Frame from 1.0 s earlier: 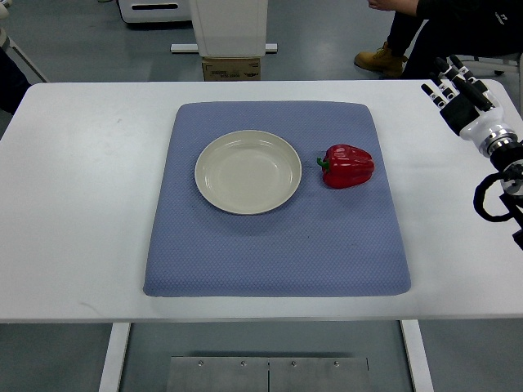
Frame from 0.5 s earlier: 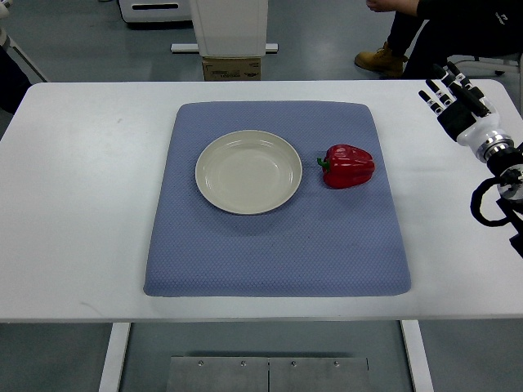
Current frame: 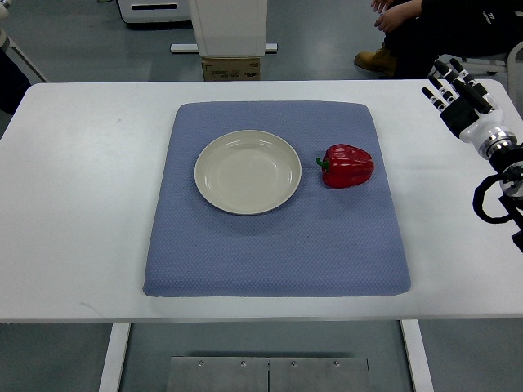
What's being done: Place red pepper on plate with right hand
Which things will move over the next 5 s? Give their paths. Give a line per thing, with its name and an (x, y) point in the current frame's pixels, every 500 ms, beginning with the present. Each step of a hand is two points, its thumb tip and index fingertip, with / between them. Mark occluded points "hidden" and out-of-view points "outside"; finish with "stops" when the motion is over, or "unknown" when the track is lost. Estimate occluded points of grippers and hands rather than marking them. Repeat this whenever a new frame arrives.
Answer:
red bell pepper: (347, 167) (347, 167) (347, 167) (347, 167) (347, 167) (347, 167) (347, 167) (347, 167) (349, 167) (354, 150) (381, 91)
right robot hand: (449, 78)/(452, 60) (454, 77)/(457, 58) (462, 67)/(464, 47) (452, 63)/(455, 17) (383, 122)/(384, 58) (365, 168)/(341, 105) (346, 180)/(317, 124) (343, 184)/(317, 129) (343, 184)/(324, 148) (346, 165)/(332, 133) (372, 101)/(368, 67)

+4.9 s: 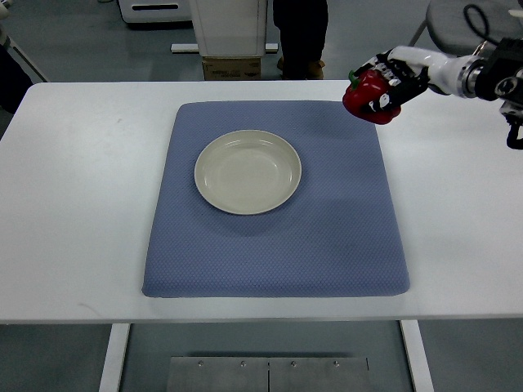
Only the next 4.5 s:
red bell pepper: (371, 97) (424, 65) (398, 74) (325, 118) (251, 143) (235, 161) (239, 171) stops
right robot hand: (362, 109)/(355, 74) (417, 64)/(425, 35) (391, 70)/(401, 45) (318, 122)/(319, 88) (241, 152)/(238, 118) (224, 173)/(220, 138) (228, 182)/(231, 122) (247, 135)/(272, 79) (317, 104)/(342, 64) (389, 98)/(394, 71)

